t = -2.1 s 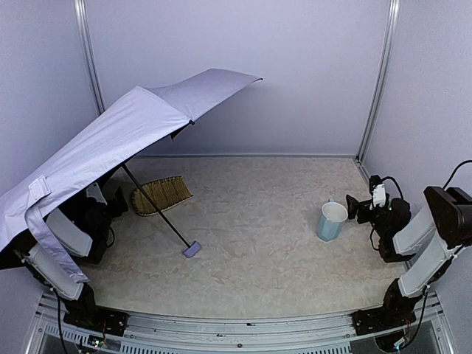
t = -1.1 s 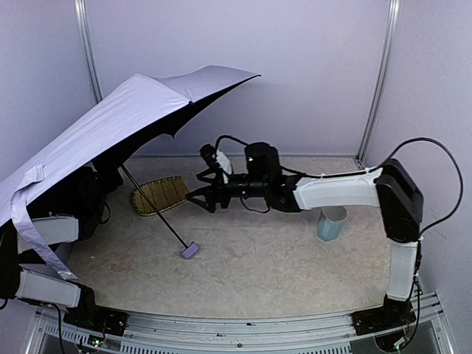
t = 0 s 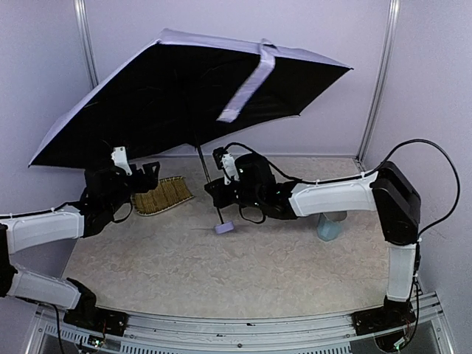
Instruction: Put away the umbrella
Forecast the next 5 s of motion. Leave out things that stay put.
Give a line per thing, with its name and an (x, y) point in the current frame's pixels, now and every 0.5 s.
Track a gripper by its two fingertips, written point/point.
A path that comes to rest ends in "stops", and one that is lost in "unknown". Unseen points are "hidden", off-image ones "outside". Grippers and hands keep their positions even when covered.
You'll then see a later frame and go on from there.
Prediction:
lavender umbrella: (188, 107) (191, 100) (181, 100) (198, 100) (221, 107) (228, 128) (239, 134) (242, 101) (240, 96) (240, 94) (243, 89)
robot's left gripper: (136, 165)/(158, 163) (207, 143)/(223, 139) (220, 146)/(221, 145) (239, 158)/(239, 158) (255, 178)/(254, 178) (258, 178)/(257, 179) (249, 197)/(251, 203) (251, 210)/(252, 211) stops
robot's right gripper: (205, 188)/(206, 187) (222, 180)/(224, 179) (223, 187)/(239, 176) (241, 145)/(257, 123) (228, 128)/(236, 119) (224, 125)/(224, 124) (237, 120)/(238, 120) (252, 111)/(253, 111) (249, 93)/(254, 96) (254, 93)/(260, 99) (251, 88)/(254, 92)

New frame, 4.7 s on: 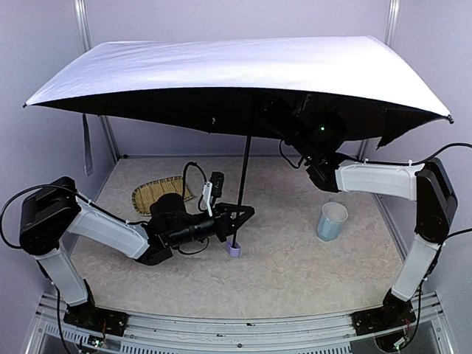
lavender umbrella: (243, 92) (243, 87) (241, 86) (241, 88) (249, 94) (254, 96) (250, 98) (240, 121) (236, 146) (255, 158) (282, 134)
robot's left gripper: (252, 209)/(253, 209) (255, 210)/(255, 210) (255, 209)/(256, 210) (254, 205)/(255, 206) (248, 195)/(249, 195) (245, 194)/(246, 195) (243, 196)/(244, 197) (238, 193)/(239, 194) (232, 199)/(233, 199) (233, 196)/(237, 200) (191, 199)/(204, 206)
robot's right gripper: (253, 91)/(260, 98) (254, 85)/(255, 89) (259, 83)/(259, 84) (255, 85)/(255, 87) (255, 89)/(264, 91) (264, 93)/(269, 94) (263, 90)/(268, 91) (235, 97)/(240, 95) (230, 118)/(235, 116) (245, 132)/(248, 130) (272, 68)/(275, 67)

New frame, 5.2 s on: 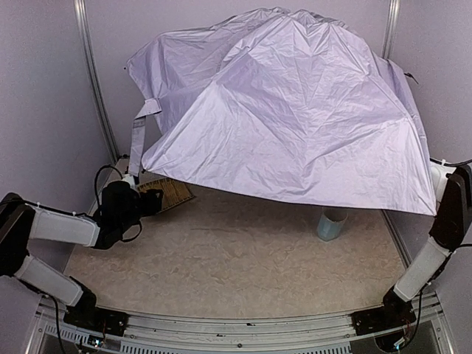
lavender umbrella: (291, 118) (277, 155) (246, 163) (212, 172) (230, 190) (232, 211) (244, 206) (255, 206) (258, 210) (258, 214) (277, 208)
robot's left gripper: (148, 194)/(162, 191) (106, 106)/(121, 100) (175, 116)/(196, 124) (175, 50)/(201, 57) (196, 110)/(217, 117) (197, 161)/(217, 169) (185, 159)/(204, 169) (207, 162)/(215, 171) (208, 169)/(209, 170) (208, 170)/(209, 171) (202, 152)/(211, 164)
robot's right gripper: (294, 52)/(297, 51) (260, 87)/(263, 85) (204, 147)/(206, 144) (179, 103)/(181, 99) (202, 154)/(205, 150) (210, 180)/(210, 180) (213, 164)/(214, 163) (214, 162)/(216, 159) (240, 186)/(252, 163) (265, 216)/(270, 202) (261, 199)/(262, 197)

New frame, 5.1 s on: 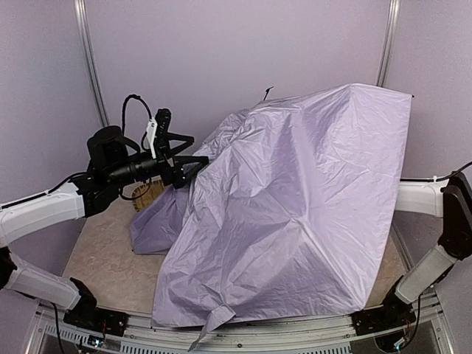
lavender umbrella: (280, 206) (258, 214) (240, 167) (237, 179) (232, 172) (224, 149) (222, 165) (219, 181) (213, 187) (213, 177) (226, 175)
robot's left gripper: (193, 139)/(207, 158) (198, 111)/(214, 132) (207, 73)/(228, 95) (225, 162)/(228, 165) (224, 129)/(227, 131) (216, 88)/(219, 90) (209, 204)/(211, 206) (188, 184)/(206, 199) (167, 169)/(186, 190) (188, 158)/(198, 183) (181, 153)/(185, 179)
robot's right gripper: (260, 195)/(261, 193) (229, 184)/(229, 182) (205, 156)/(206, 154) (211, 183)/(212, 180) (209, 165)/(210, 163) (185, 136)/(186, 133) (208, 228)/(209, 226) (213, 213)/(213, 211) (239, 182)/(240, 181) (258, 187)/(258, 185) (265, 198)/(265, 197)

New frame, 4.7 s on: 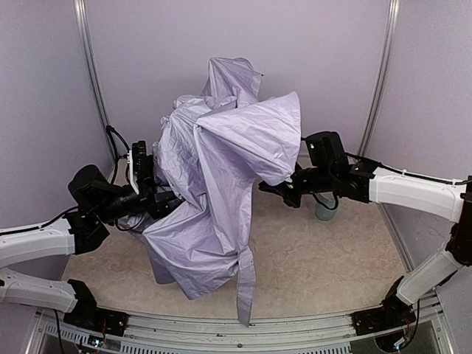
lavender umbrella: (220, 173) (232, 177) (253, 128) (258, 110) (251, 114) (250, 111) (249, 108) (254, 103) (245, 127) (228, 201) (223, 253)
robot's left gripper: (184, 159)/(195, 189) (175, 138)/(177, 163) (187, 160)/(195, 178) (222, 188)/(228, 213) (235, 196)/(238, 219) (232, 197)/(230, 222) (235, 206)/(232, 228) (219, 195)/(219, 196) (218, 204)/(218, 205) (214, 191)/(214, 191) (225, 182)/(226, 182)
robot's right gripper: (261, 187)/(262, 185) (276, 189)/(277, 187) (299, 158)/(300, 157) (297, 149)/(297, 148) (295, 148)/(296, 147) (294, 148)/(295, 147) (293, 138)/(294, 136) (315, 130)/(316, 129) (302, 146)/(303, 144) (288, 218)/(288, 216) (286, 265)/(286, 264)

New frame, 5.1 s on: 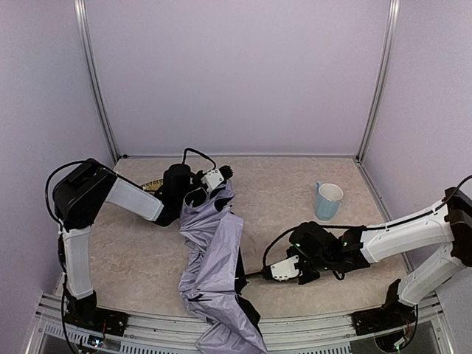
lavender umbrella: (221, 265) (221, 258) (221, 244) (222, 238) (222, 241) (223, 244) (223, 247) (228, 254) (233, 258) (234, 258) (237, 252)
robot's left gripper: (227, 180)/(227, 180) (193, 130)/(215, 141) (191, 140)/(213, 164) (206, 238)/(206, 281) (221, 242)/(221, 242) (210, 229)/(213, 241) (213, 256)/(217, 292) (221, 255)/(222, 257) (223, 217)/(223, 217) (219, 251)/(219, 251) (227, 247)/(227, 247)
robot's right gripper: (286, 267)/(285, 265) (282, 257)/(282, 255) (279, 256)/(279, 255) (275, 260)/(275, 259) (276, 270)/(277, 251) (247, 220)/(253, 193) (213, 232)/(217, 223) (215, 240)/(217, 232) (227, 259)/(226, 252) (244, 250)/(247, 244) (251, 231)/(258, 214)

